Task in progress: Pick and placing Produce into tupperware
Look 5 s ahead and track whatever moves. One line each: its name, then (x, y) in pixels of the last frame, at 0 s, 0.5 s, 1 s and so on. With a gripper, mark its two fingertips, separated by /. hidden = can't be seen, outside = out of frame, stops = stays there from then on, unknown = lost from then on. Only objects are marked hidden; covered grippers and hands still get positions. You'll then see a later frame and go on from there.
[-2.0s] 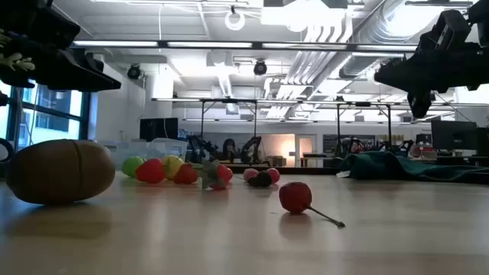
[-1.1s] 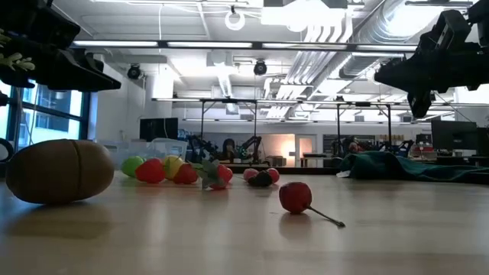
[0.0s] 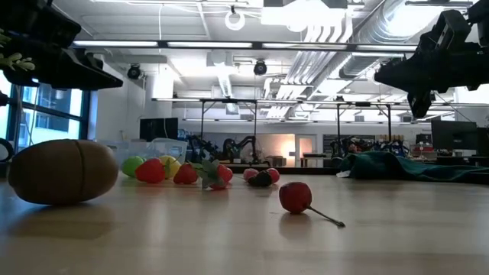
clear plastic tub: (142, 156) (142, 156) (142, 156) (142, 156) (142, 156) (142, 156) (142, 156) (144, 156) (155, 156) (166, 156) (178, 156)
robot's left gripper: (123, 87)/(116, 86) (128, 67)/(124, 56) (131, 68)/(130, 57) outside (152, 57)/(156, 55) (172, 82)/(176, 81) (172, 121)/(177, 121) (157, 125)/(164, 126) (155, 134)/(161, 136) (174, 148)/(181, 149) (215, 145)/(222, 143)
robot's right gripper: (377, 76)/(377, 76) (377, 76)/(377, 76) (377, 75)/(377, 75) (386, 11)/(386, 11) (376, 21)/(376, 21) (361, 55)/(361, 55) (351, 72)/(351, 72) stops

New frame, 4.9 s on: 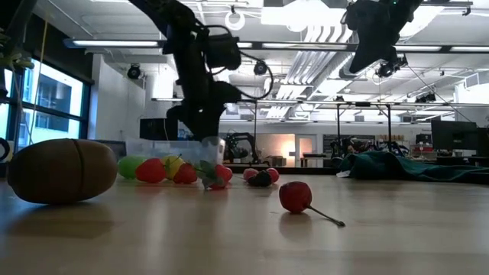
clear plastic tub: (174, 156) (194, 156) (205, 156) (205, 156) (205, 156) (231, 155) (241, 156) stops
yellow lemon: (172, 167) (163, 167) (149, 167) (145, 167) (147, 167) (161, 167) (162, 167) (165, 167) (172, 168) stops
large red strawberry: (151, 170) (149, 170) (145, 170) (143, 170) stops
bright red cherry: (271, 176) (271, 176) (270, 176) (270, 176) (270, 176) (308, 177) (361, 181) (397, 184) (410, 185) (418, 186) (414, 185)
small pink berry: (251, 176) (256, 176) (258, 176) (258, 176) (258, 176) (294, 176) (305, 176) stops
robot's left gripper: (208, 146)/(215, 145) (230, 140)/(237, 136) (251, 128)/(259, 124) (233, 124)/(240, 122) (235, 156)/(242, 154) (269, 149)/(276, 145) (274, 148)/(281, 145) (265, 148)/(271, 146) (264, 148)/(271, 146) (273, 130)/(279, 127) (256, 35)/(258, 30)

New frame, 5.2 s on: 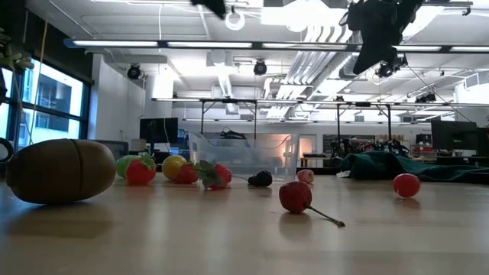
yellow lemon: (175, 168) (170, 167) (164, 167) (164, 167) (172, 167) (176, 168) (171, 168) stops
bright red cherry: (407, 185) (421, 186) (419, 186) (410, 185) (422, 186) stops
robot's left gripper: (220, 23)/(222, 18) (168, 56)/(167, 52) (134, 110)/(131, 108) (137, 128)/(134, 128) (145, 137)/(144, 139) (136, 150)/(136, 152) (137, 150)/(141, 153) (129, 158)/(131, 165) (132, 166)/(133, 172) stops

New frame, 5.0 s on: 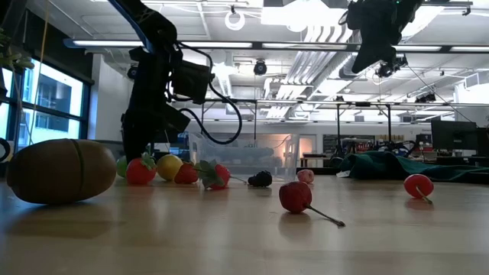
green lime: (129, 167) (128, 167) (139, 149) (159, 119) (197, 72) (230, 79) (237, 134) (233, 157) (234, 158) (240, 167) (238, 167)
robot's left gripper: (129, 168)/(131, 170) (128, 167)/(130, 170) (129, 159)/(132, 161) (158, 120)/(165, 118) (197, 76)/(205, 69) (232, 84)/(238, 78) (235, 140)/(238, 140) (230, 159)/(233, 160) (231, 159)/(234, 160) (232, 159)/(235, 159) (236, 142)/(240, 142)

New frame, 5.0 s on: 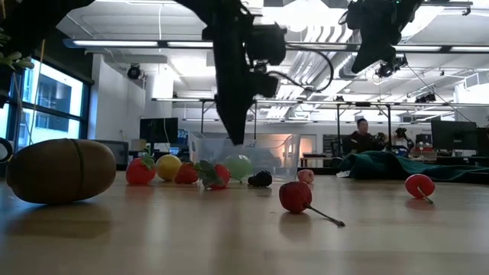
yellow lemon: (170, 167) (170, 167) (170, 167) (170, 167) (170, 167) (170, 167) (168, 167) (161, 167) (156, 167) stops
robot's left gripper: (236, 142)/(240, 142) (219, 87)/(224, 82) (172, 71)/(184, 67) (161, 121)/(183, 114) (152, 145)/(177, 140) (154, 160)/(179, 154) (157, 168)/(182, 161) (145, 175)/(170, 171) (141, 174)/(165, 172) (144, 172)/(166, 171) (148, 169)/(168, 170)

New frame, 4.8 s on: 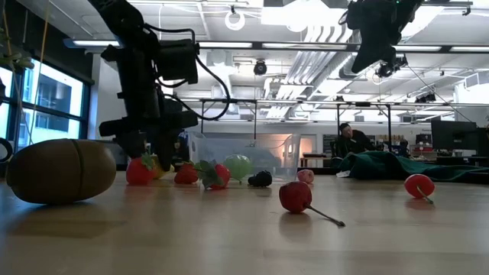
clear plastic tub: (244, 156) (244, 156) (248, 153) (252, 151) (255, 152) (258, 157) stops
small pink berry: (305, 176) (305, 176) (308, 176) (311, 176) (316, 177) (322, 177) stops
robot's left gripper: (145, 170)/(166, 171) (149, 169)/(168, 170) (151, 179)/(169, 181) (152, 179)/(171, 180) (160, 173)/(177, 175) (156, 173)/(175, 175) (150, 174)/(170, 176) (152, 174)/(168, 175) (151, 174)/(167, 175) (150, 174)/(166, 175) (150, 167)/(166, 168)

